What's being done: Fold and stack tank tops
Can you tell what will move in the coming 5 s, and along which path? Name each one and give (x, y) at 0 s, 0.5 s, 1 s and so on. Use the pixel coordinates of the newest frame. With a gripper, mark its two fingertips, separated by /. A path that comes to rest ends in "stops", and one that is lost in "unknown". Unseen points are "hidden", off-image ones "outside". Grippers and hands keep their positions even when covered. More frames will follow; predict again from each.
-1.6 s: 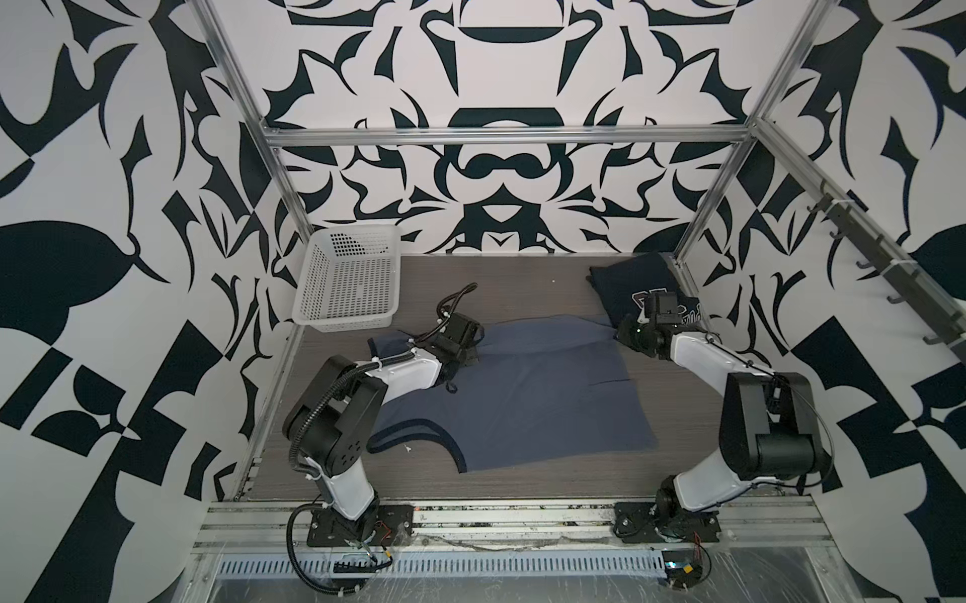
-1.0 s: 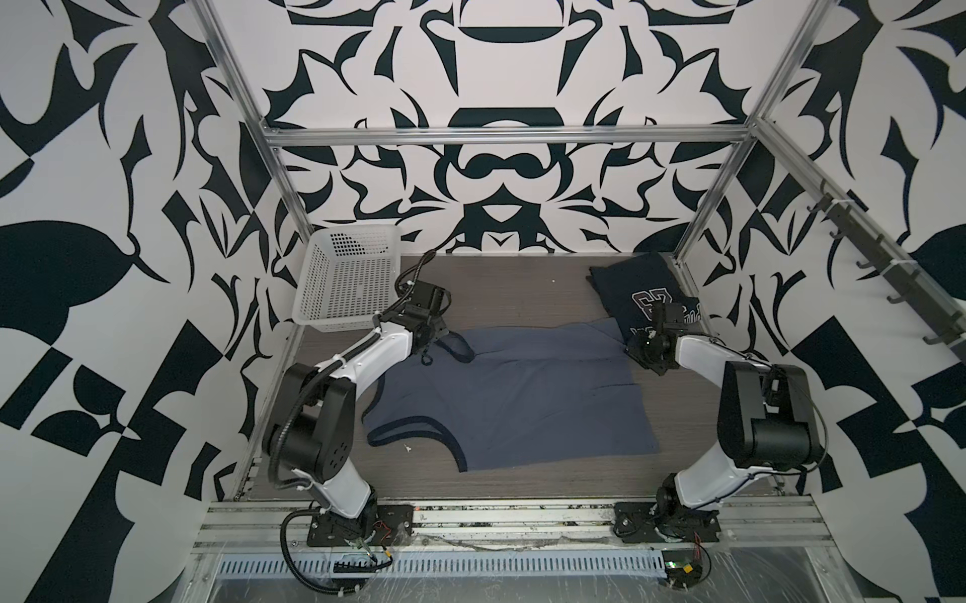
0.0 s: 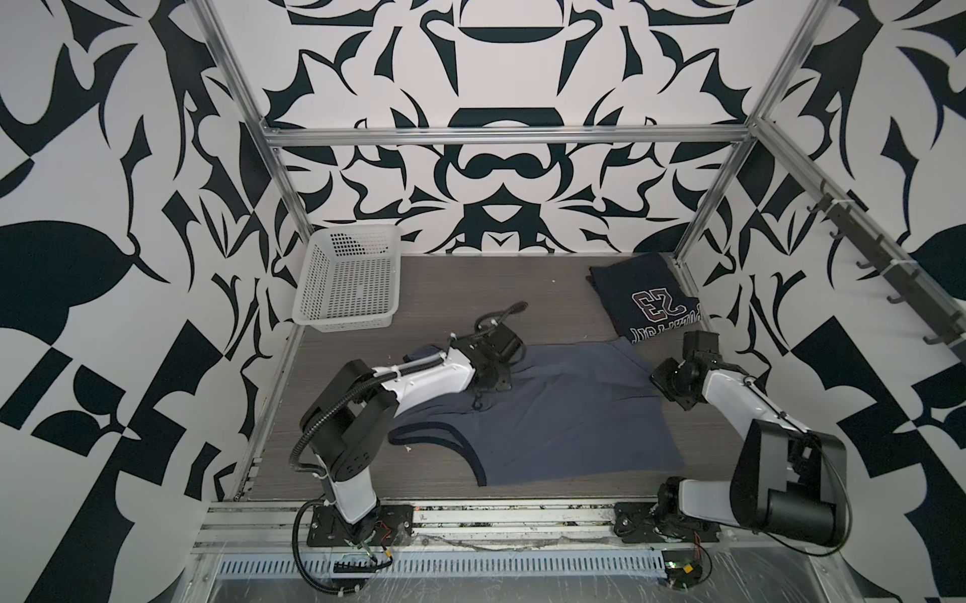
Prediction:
left gripper: (497, 387)/(506, 381) (464, 373)/(473, 370) (431, 359)/(441, 358) (424, 357)/(435, 356) (419, 353)/(431, 354) (414, 349)/(428, 352) (418, 352)/(429, 354) (417, 349)/(425, 350) (412, 344)/(425, 347) stops

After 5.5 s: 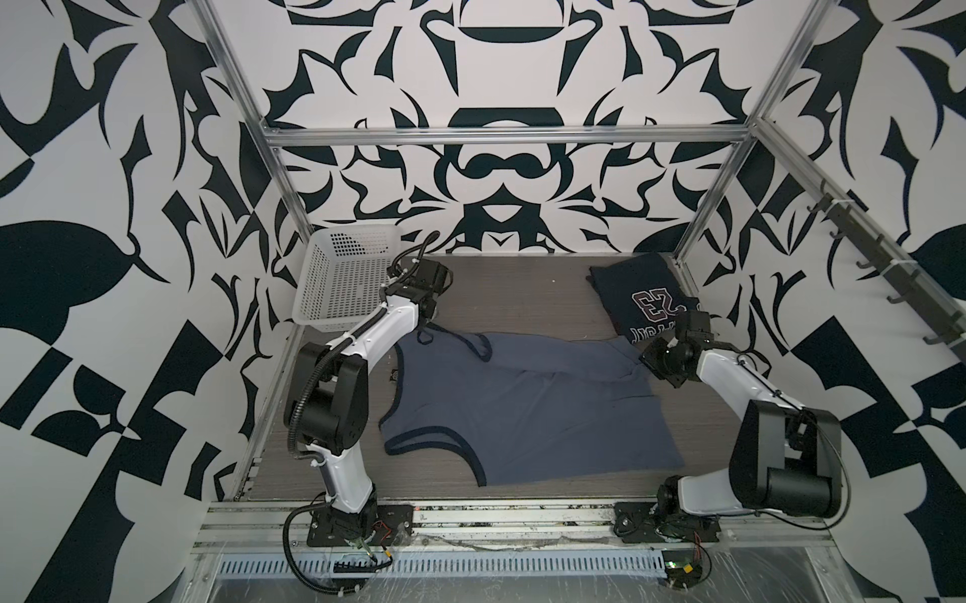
left gripper: (417, 323)/(424, 324) (412, 347)/(419, 349) (408, 364)/(416, 367) (412, 348)/(424, 351) (408, 365)/(419, 368) (393, 377)/(403, 380) (400, 377)/(412, 376) (439, 373)/(454, 366) (471, 381)/(485, 376) (480, 390)/(492, 385) (479, 399)/(491, 394)

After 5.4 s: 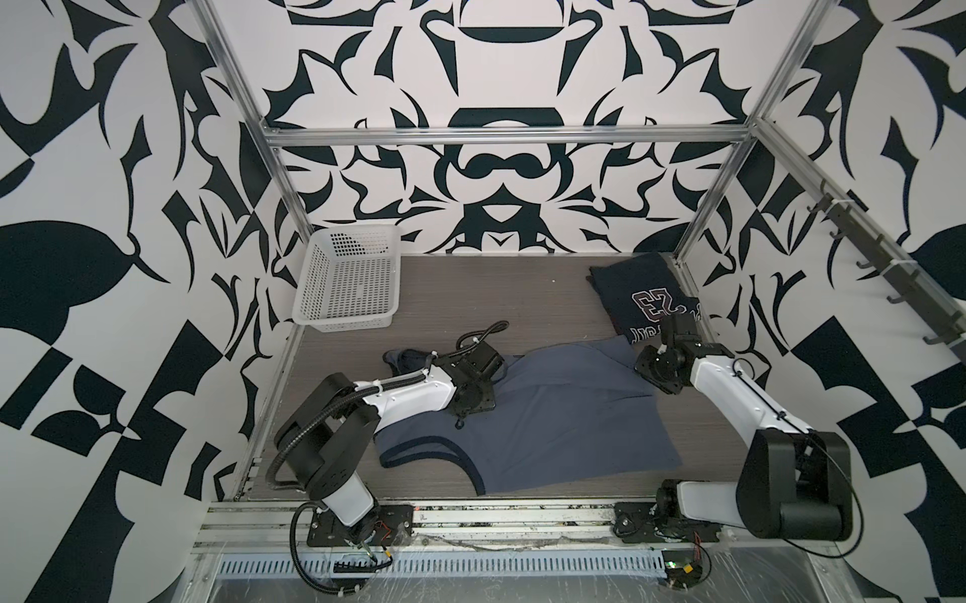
blue-grey tank top: (533, 415) (533, 418) (531, 418) (527, 398) (525, 398) (525, 398) (524, 398) (522, 396) (521, 396) (520, 384) (518, 377)
left gripper: (478, 407)/(489, 403) (466, 362)/(480, 357) (454, 371)/(463, 366) (456, 350)/(465, 345) (472, 396)/(488, 387) (483, 476)/(497, 464) (486, 466)/(500, 455) (480, 455)/(488, 449) (482, 453)/(490, 447) (485, 415)/(493, 410) (480, 389)/(488, 385)
right gripper: (634, 368)/(643, 378) (602, 347)/(613, 356) (607, 344)/(614, 350) (607, 333)/(614, 339) (624, 363)/(636, 376) (635, 412)/(651, 427) (642, 427)/(655, 442) (638, 431)/(646, 440) (640, 427)/(647, 436) (635, 390)/(643, 398) (631, 366)/(638, 374)

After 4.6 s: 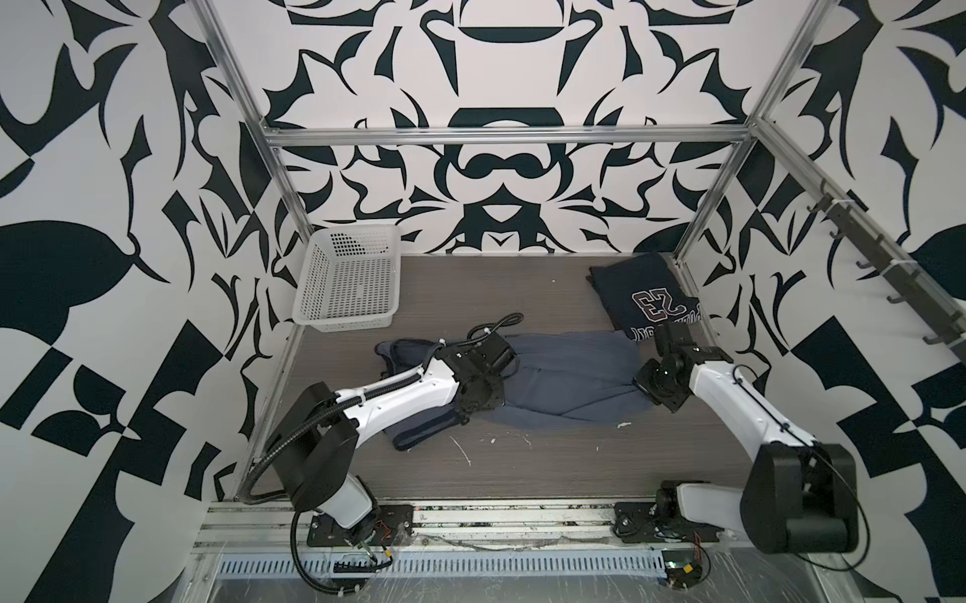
left gripper: (486, 406)/(494, 401) (479, 385)/(486, 381) (493, 379)/(501, 373) (486, 371)/(495, 366) (439, 403)/(454, 394) (396, 445)/(408, 438) (387, 433)/(395, 429) (371, 418)/(379, 415) (367, 416)/(377, 412) (387, 422)/(402, 414) (424, 401)/(437, 396)
right gripper: (634, 381)/(642, 389) (630, 363)/(638, 370) (616, 361)/(625, 369) (608, 367)/(618, 374) (613, 365)/(623, 374) (613, 365)/(623, 374) (613, 365)/(623, 374) (613, 365)/(624, 374) (611, 360)/(622, 369) (598, 346)/(611, 354) (586, 357)/(599, 363)

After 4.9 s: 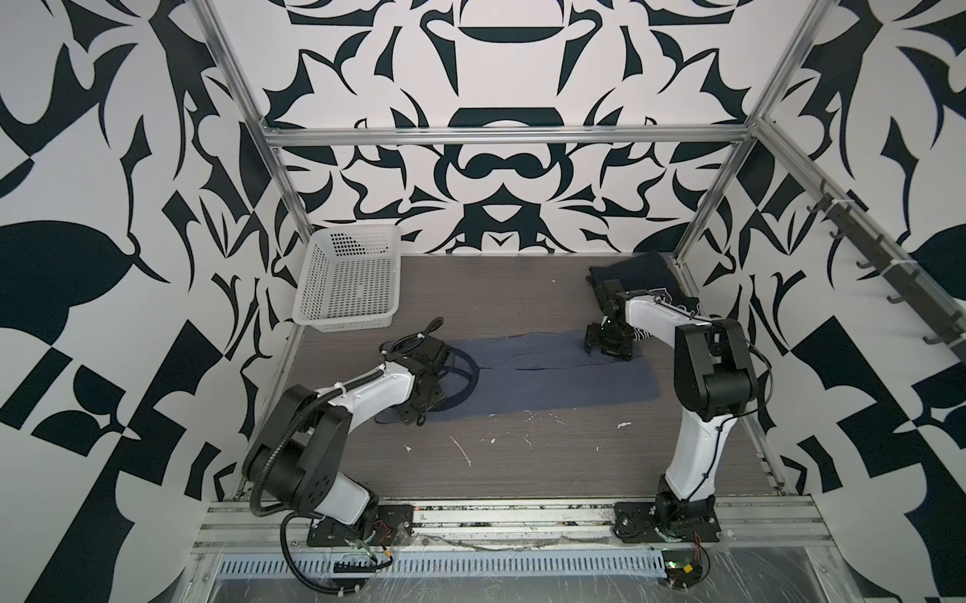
blue-grey tank top: (518, 374) (542, 381) (544, 380) (530, 381) (528, 382) (519, 382) stops
left gripper: (414, 415)/(427, 409) (452, 364)/(462, 360) (467, 318)/(476, 315) (459, 295)/(468, 292) (470, 305)/(481, 300) (473, 305)/(482, 302) (475, 297)/(485, 292) (482, 361)/(495, 355) (493, 473)/(509, 466) (498, 481)/(512, 475) (500, 485)/(509, 479)
right gripper: (586, 348)/(599, 354) (588, 381)/(598, 388) (576, 405)/(586, 413) (567, 413)/(578, 421) (572, 416)/(583, 425) (554, 438)/(565, 446) (557, 434)/(567, 445) (566, 438)/(574, 450) (579, 447)/(585, 458) (578, 449)/(583, 458) (574, 467)/(580, 475)

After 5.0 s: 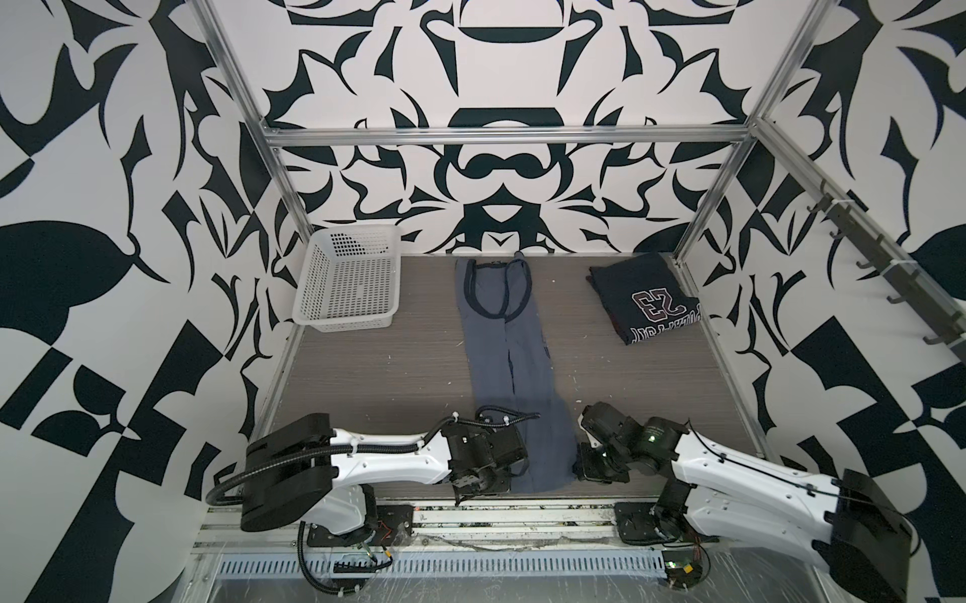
blue-grey tank top: (513, 380) (507, 350) (507, 335) (504, 321) (502, 310) (502, 304) (501, 300) (501, 300) (501, 303) (498, 315) (492, 345)
left gripper: (500, 485)/(509, 479) (480, 427)/(488, 421) (471, 350)/(478, 344) (463, 326)/(471, 320) (462, 314)/(470, 308) (463, 302)/(471, 297) (452, 306)/(464, 296) (458, 344)/(469, 334) (464, 351)/(473, 344) (459, 365)/(469, 359) (462, 403)/(471, 396)
right gripper: (574, 469)/(580, 476) (563, 406)/(568, 413) (545, 335)/(551, 341) (534, 314)/(540, 320) (530, 303)/(536, 309) (533, 291)/(539, 298) (539, 294)/(547, 306) (540, 334)/(547, 343) (539, 345)/(545, 351) (544, 358)/(550, 365) (548, 393)/(554, 401)

